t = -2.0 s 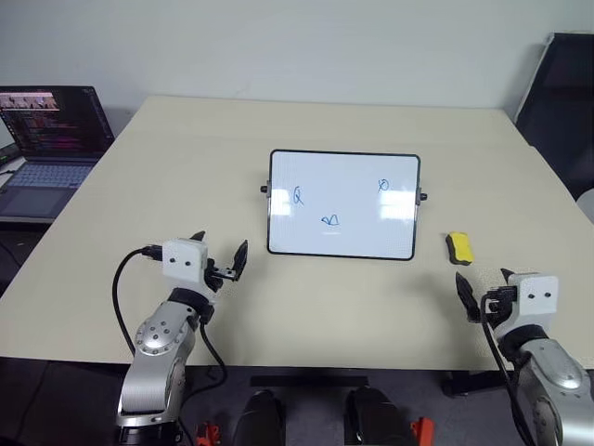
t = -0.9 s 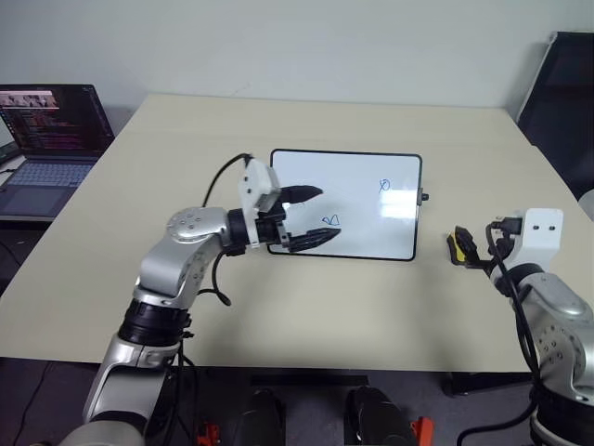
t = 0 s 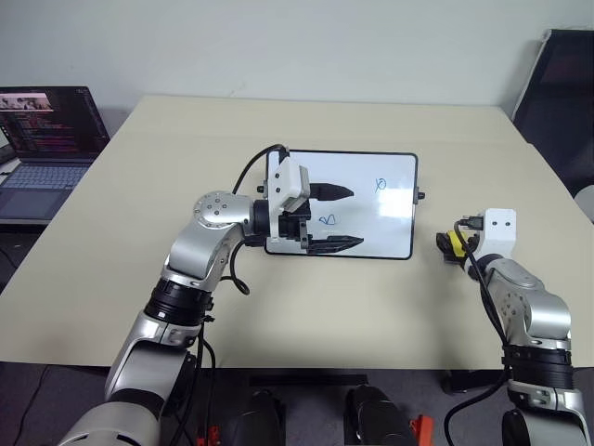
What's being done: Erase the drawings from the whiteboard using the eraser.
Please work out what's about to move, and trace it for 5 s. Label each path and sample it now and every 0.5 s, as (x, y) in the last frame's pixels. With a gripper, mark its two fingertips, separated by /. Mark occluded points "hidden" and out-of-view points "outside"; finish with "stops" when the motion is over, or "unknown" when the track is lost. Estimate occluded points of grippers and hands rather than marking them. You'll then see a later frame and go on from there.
yellow and black eraser: (459, 248) (461, 247) (448, 241) (406, 193) (384, 180) (387, 184) (382, 203) (389, 185) (381, 214) (376, 237) (361, 233)
left gripper: (355, 193)/(365, 240) (352, 194)/(362, 241) (316, 198)/(334, 235) (310, 187)/(331, 220) (314, 179)/(336, 215) (313, 179)/(335, 215) (315, 179)/(337, 215) (315, 187)/(336, 221) (290, 198)/(314, 231) (260, 214)/(286, 243) (255, 218)/(282, 247)
right gripper: (437, 234)/(479, 233) (447, 239)/(469, 237) (433, 233)/(455, 230) (388, 188)/(410, 182) (371, 178)/(392, 172) (374, 183)/(394, 176) (368, 203)/(389, 194) (376, 184)/(396, 177) (362, 212)/(383, 202) (352, 232)/(373, 221) (341, 231)/(360, 219)

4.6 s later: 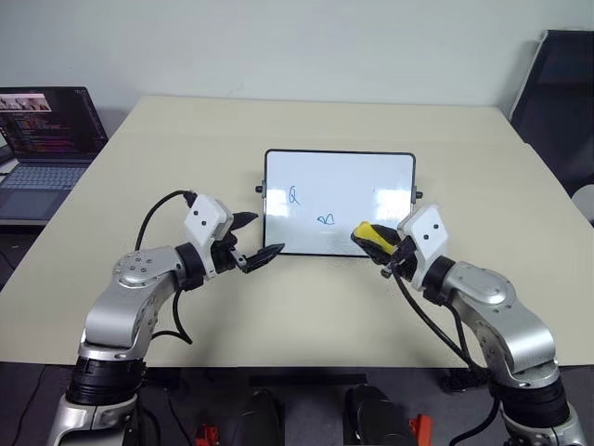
yellow and black eraser: (374, 240) (358, 231) (343, 223) (337, 217) (335, 215) (338, 213) (340, 227) (344, 224) (352, 224) (373, 199) (372, 210)
left gripper: (258, 216)/(285, 244) (254, 219)/(281, 248) (250, 222)/(277, 251) (253, 222)/(279, 251) (255, 223)/(281, 252) (256, 223)/(282, 253) (257, 223)/(282, 253) (258, 224)/(283, 254) (260, 222)/(286, 251) (265, 211)/(291, 242) (267, 207)/(293, 239)
right gripper: (351, 236)/(371, 225) (338, 230)/(357, 217) (326, 224)/(343, 210) (322, 219)/(340, 205) (321, 219)/(338, 205) (325, 217)/(341, 204) (326, 231)/(342, 216) (330, 228)/(346, 214) (339, 228)/(354, 213) (360, 202)/(377, 189) (358, 212)/(377, 200)

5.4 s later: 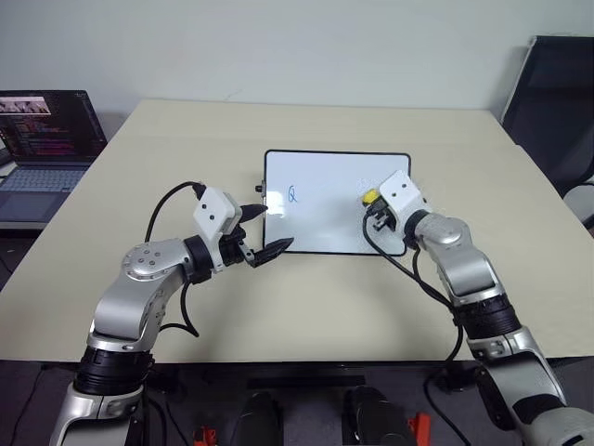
yellow and black eraser: (376, 203) (375, 192) (371, 213) (355, 233) (349, 237) (317, 206) (300, 188) (299, 194) (296, 209) (301, 212) (331, 217)
left gripper: (268, 207)/(294, 239) (271, 203)/(298, 234) (262, 201)/(291, 229) (226, 207)/(260, 228) (211, 213)/(247, 231) (216, 207)/(252, 227) (228, 205)/(262, 226) (232, 207)/(265, 229) (234, 208)/(266, 229) (236, 208)/(269, 229) (255, 204)/(285, 229)
right gripper: (363, 203)/(381, 192) (362, 193)/(381, 182) (356, 214)/(375, 202) (333, 231)/(352, 218) (326, 236)/(345, 222) (298, 207)/(315, 192) (285, 192)/(300, 176) (286, 201)/(297, 183) (283, 216)/(291, 198) (288, 220)/(295, 201) (318, 222)/(327, 206)

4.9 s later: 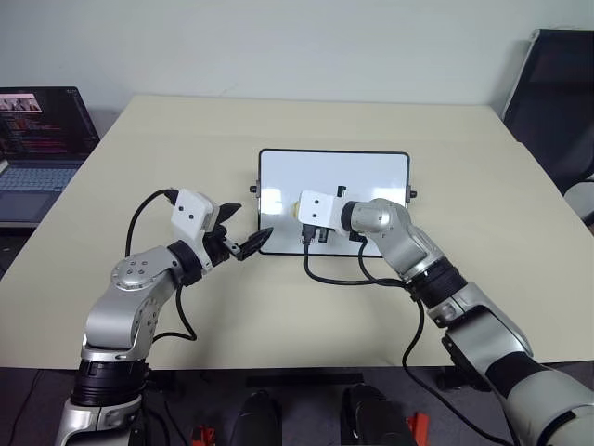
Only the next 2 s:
yellow and black eraser: (313, 214) (405, 231) (453, 249) stops
left gripper: (242, 205)/(274, 228) (308, 201)/(329, 237) (386, 221)/(391, 269) (392, 232)/(395, 279) (345, 211)/(364, 250)
right gripper: (300, 221)/(307, 203) (389, 227)/(409, 219) (438, 241)/(461, 238) (445, 239)/(470, 237) (434, 215)/(481, 214)

